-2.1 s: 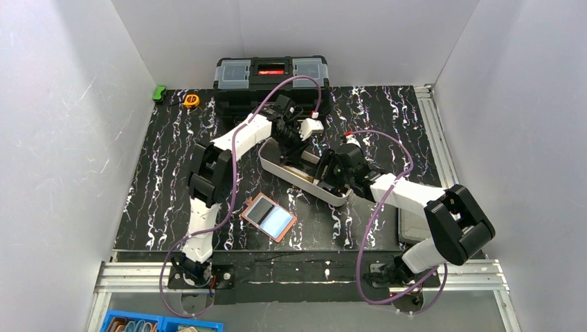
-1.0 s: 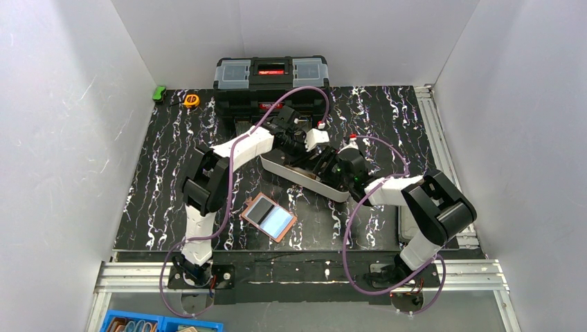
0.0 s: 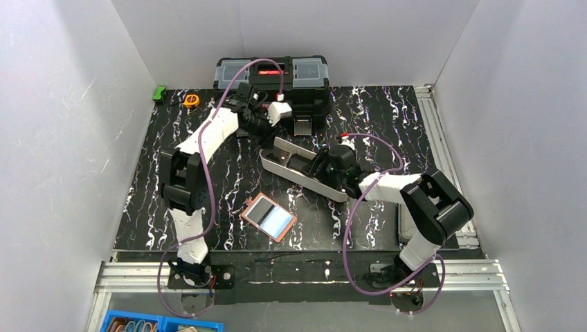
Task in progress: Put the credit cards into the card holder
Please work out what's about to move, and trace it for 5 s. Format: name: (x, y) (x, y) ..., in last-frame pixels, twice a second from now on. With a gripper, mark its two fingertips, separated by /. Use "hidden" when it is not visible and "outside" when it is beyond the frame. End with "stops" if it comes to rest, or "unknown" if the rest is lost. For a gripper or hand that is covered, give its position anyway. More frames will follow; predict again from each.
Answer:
left gripper: (262, 147)/(272, 144) (256, 155)/(266, 152) stops
right gripper: (306, 171)/(316, 178) (300, 169)/(310, 176) (303, 172)/(313, 178) (307, 172)/(316, 180) (303, 176)/(315, 183) (298, 179)/(312, 185) (302, 180)/(314, 186) (306, 180)/(317, 187) (307, 178)/(317, 184) stops

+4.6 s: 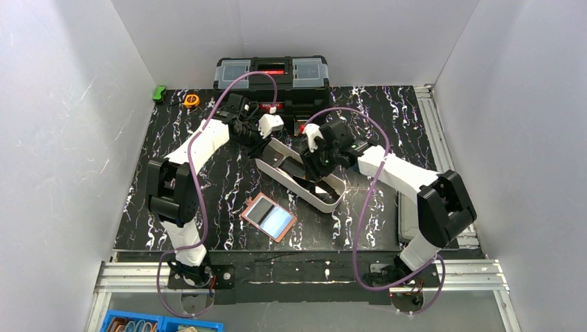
black credit card: (293, 168) (292, 168) (292, 168) (292, 187) (293, 213) (305, 206) (312, 205) (303, 219) (302, 220) (304, 226) (302, 226)
left gripper: (252, 156)/(263, 151) (251, 156)/(263, 151) (251, 157)/(262, 151) (241, 175)/(256, 169) (229, 200)/(248, 195) (231, 203)/(250, 198) (235, 204)/(254, 199) (235, 212)/(253, 208) (240, 228)/(258, 225) (235, 220)/(256, 216) (236, 217)/(258, 213)
right gripper: (307, 176)/(316, 181) (304, 174)/(314, 181) (300, 173)/(312, 181) (299, 189)/(309, 197) (298, 213)/(305, 218) (311, 206)/(317, 214) (317, 205)/(323, 212) (308, 218)/(315, 225) stops

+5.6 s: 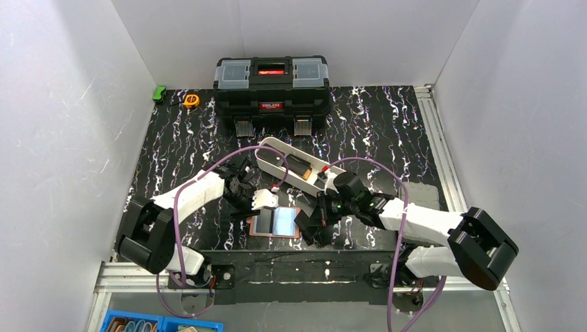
black credit card: (304, 221) (302, 222) (302, 223) (301, 223) (298, 221) (296, 220) (292, 218) (282, 214) (279, 215) (279, 218) (283, 221)
right gripper: (309, 219)/(316, 226) (307, 220)/(314, 226) (306, 220)/(313, 226) (306, 220)/(312, 226) (303, 219)/(310, 225) (301, 218)/(308, 224) (297, 215)/(303, 221) (288, 208)/(293, 213) (284, 209)/(290, 214) (284, 211)/(290, 216) (288, 214)/(293, 218)

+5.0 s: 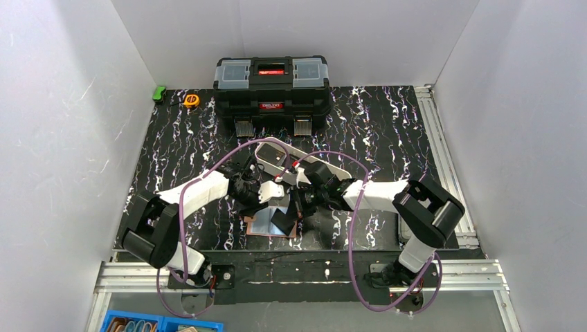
right gripper: (288, 214)/(293, 218) (285, 213)/(291, 217) (284, 212)/(289, 217) (282, 211)/(288, 215) (280, 210)/(286, 214) (279, 211)/(285, 215) (279, 211)/(285, 215) (279, 212)/(285, 215) stops

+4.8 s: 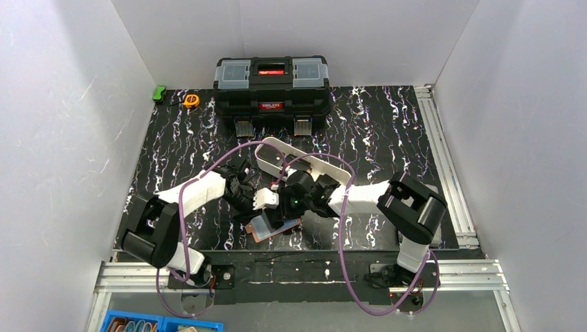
right gripper: (277, 215)/(283, 219) (276, 218)/(283, 223) (276, 221)/(283, 227) (274, 221)/(282, 227) (276, 221)/(283, 227) (279, 221)/(286, 227) (278, 221)/(286, 226) (290, 216)/(296, 221) (284, 215)/(292, 219) (281, 214)/(290, 217) (278, 214)/(287, 217)

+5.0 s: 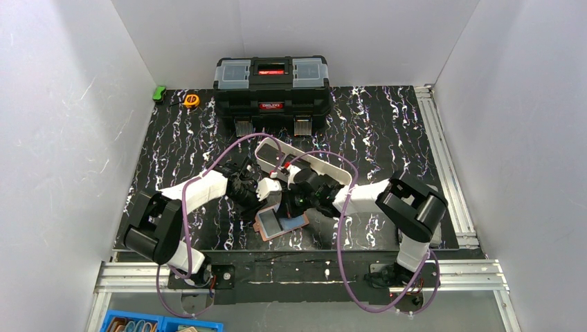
left gripper: (247, 216)/(264, 206) (247, 216)/(264, 206) (247, 216)/(264, 206) (247, 216)/(264, 206) (247, 216)/(264, 206) (253, 174)/(269, 168) (264, 157)/(279, 153) (276, 160)/(290, 158) (280, 163)/(295, 162) (281, 163)/(296, 164) (282, 163)/(297, 166)
right gripper: (278, 214)/(287, 217) (278, 213)/(287, 217) (280, 216)/(288, 219) (280, 218)/(288, 221) (278, 218)/(286, 222) (301, 182)/(310, 185) (310, 168)/(321, 175) (309, 171)/(320, 181) stops

